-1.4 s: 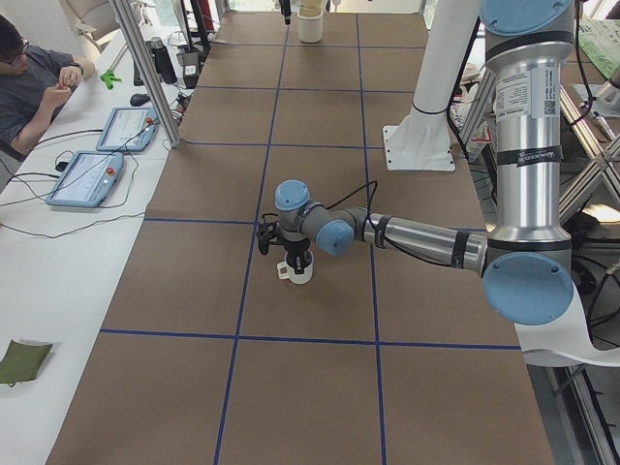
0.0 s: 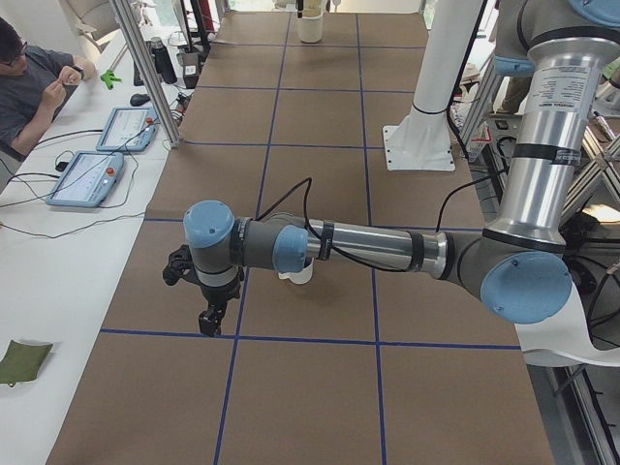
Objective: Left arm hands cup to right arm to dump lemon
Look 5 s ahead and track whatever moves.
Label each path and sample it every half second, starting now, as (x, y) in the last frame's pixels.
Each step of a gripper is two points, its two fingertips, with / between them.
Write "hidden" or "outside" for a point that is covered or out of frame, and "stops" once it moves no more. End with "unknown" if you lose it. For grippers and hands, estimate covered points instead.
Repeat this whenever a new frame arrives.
robot's left gripper: (217, 330)/(235, 298) (233, 354)/(251, 320) (237, 357)/(255, 323) (239, 357)/(257, 323) (241, 357)/(258, 323) (242, 350)/(258, 317) (244, 342)/(257, 309) (248, 339)/(260, 305) (255, 332)/(265, 298) stops
robot's right gripper: (299, 15)/(297, 6) (307, 12)/(306, 5) (307, 10)/(307, 3) (307, 9)/(307, 2) stops

